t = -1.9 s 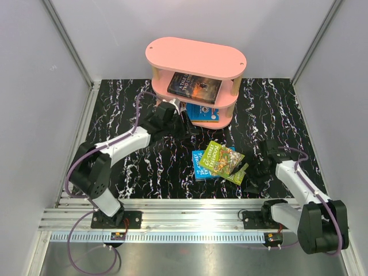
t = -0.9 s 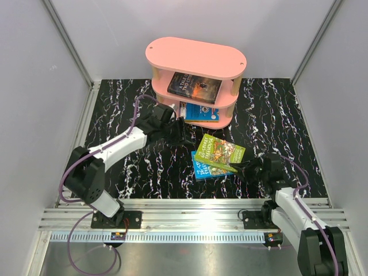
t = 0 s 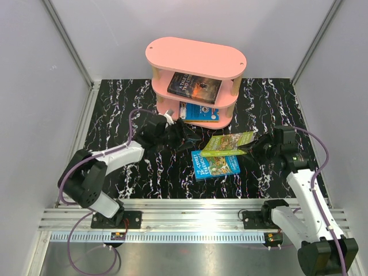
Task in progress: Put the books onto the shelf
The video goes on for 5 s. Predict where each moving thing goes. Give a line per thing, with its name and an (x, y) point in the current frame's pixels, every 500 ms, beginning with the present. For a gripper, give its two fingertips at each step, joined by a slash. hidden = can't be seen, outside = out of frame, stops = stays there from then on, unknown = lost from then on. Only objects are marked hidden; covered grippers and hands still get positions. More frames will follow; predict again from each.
green Treehouse book: (228, 144) (225, 146) (223, 148) (223, 146) (224, 143) (215, 140) (200, 136) (192, 130) (198, 120) (200, 113) (201, 106)
robot's left gripper: (193, 145)/(200, 138) (197, 151)/(204, 142) (192, 162)/(202, 154) (205, 161)/(211, 149) (206, 148)/(207, 145) (206, 135)/(209, 132) (185, 138)/(188, 136) (174, 126)/(175, 123) (181, 118)/(181, 116) (182, 112)/(182, 110) (183, 103)/(184, 100)
robot's right gripper: (240, 148)/(242, 152) (236, 152)/(237, 155) (235, 152)/(237, 155) (235, 150)/(237, 153) (236, 148)/(237, 152) (230, 146)/(235, 159) (239, 134)/(251, 143) (242, 145)/(256, 153) stops

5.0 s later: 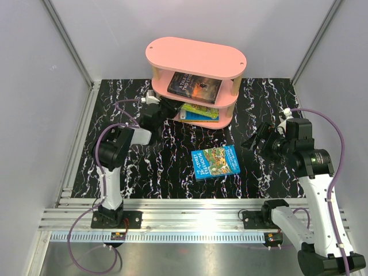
blue Treehouse book: (216, 163) (216, 163) (216, 163) (216, 163) (216, 163) (216, 163) (216, 163) (216, 163) (216, 161) (217, 159) (223, 158)
robot's left gripper: (183, 103)/(184, 100) (185, 108)/(186, 106) (182, 116)/(187, 109) (175, 117)/(183, 108) (167, 121)/(176, 112) (162, 124)/(173, 115) (183, 153)/(195, 149) (193, 163)/(205, 159) (195, 159)/(204, 155) (198, 157)/(205, 155) (208, 152)/(213, 150)
robot's right gripper: (243, 145)/(259, 152) (243, 145)/(259, 152) (241, 146)/(257, 152) (240, 148)/(256, 153) (239, 149)/(256, 153) (238, 151)/(255, 156) (234, 161)/(249, 170) (230, 163)/(245, 172) (231, 163)/(238, 169) (232, 166)/(238, 171) (230, 166)/(244, 178)

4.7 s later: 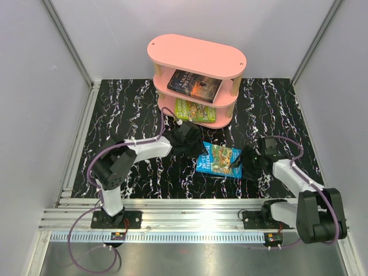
blue Treehouse book: (220, 160) (226, 156) (221, 155) (218, 156) (217, 157) (217, 157) (216, 157) (214, 155) (206, 144) (200, 129) (196, 119)
robot's left gripper: (202, 156)/(208, 154) (210, 146)/(214, 144) (204, 152)/(207, 151) (200, 157)/(202, 156) (203, 158)/(205, 156) (205, 157)/(207, 155) (205, 157)/(207, 155) (203, 162)/(205, 161) (169, 177)/(180, 170) (131, 174)/(146, 172) (122, 171)/(140, 173)
robot's right gripper: (230, 166)/(241, 175) (232, 163)/(246, 176) (237, 169)/(251, 183) (235, 175)/(241, 192) (233, 165)/(238, 184) (225, 162)/(231, 180) (225, 160)/(227, 166) (227, 156)/(228, 160) (223, 143)/(224, 147) (205, 129)/(207, 133) (207, 121)/(207, 125)

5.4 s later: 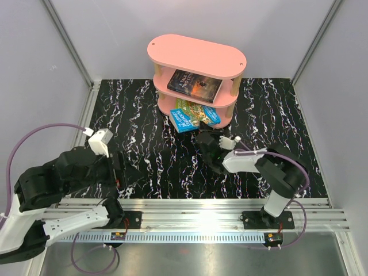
blue Treehouse book: (195, 117) (197, 110) (193, 102) (193, 105) (192, 107) (190, 107) (191, 108) stops
robot's left gripper: (124, 172)/(143, 174) (128, 168)/(149, 168) (117, 154)/(138, 158) (114, 159)/(133, 167) (110, 159)/(128, 169) (109, 158)/(127, 168) (111, 156)/(131, 164) (114, 155)/(135, 158) (133, 144)/(155, 142) (148, 127)/(155, 124) (166, 112)/(166, 112)
robot's right gripper: (203, 122)/(203, 125) (207, 114)/(206, 117) (196, 107)/(196, 110) (198, 119)/(199, 122) (197, 117)/(199, 120) (194, 113)/(196, 117) (200, 114)/(205, 130) (209, 110)/(210, 126) (213, 122)/(220, 137) (251, 144)/(258, 154) (291, 155)/(295, 165)

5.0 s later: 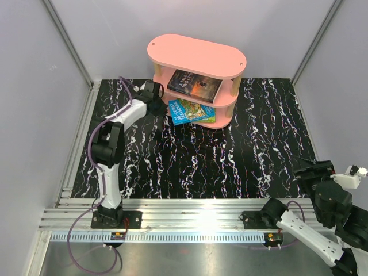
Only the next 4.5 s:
robot's left gripper: (166, 112)/(166, 112) (172, 107)/(172, 107) (175, 104)/(175, 103) (150, 106)/(152, 101) (125, 110)/(138, 100) (97, 142)/(115, 132) (96, 153)/(116, 145) (103, 144)/(122, 139) (104, 140)/(124, 136) (106, 137)/(125, 134)
robot's right gripper: (292, 155)/(297, 166) (307, 156)/(306, 166) (309, 153)/(307, 162) (308, 152)/(309, 165) (292, 153)/(301, 164) (280, 155)/(291, 165) (284, 157)/(293, 166) (286, 156)/(297, 165) (270, 156)/(284, 164) (259, 153)/(274, 161)

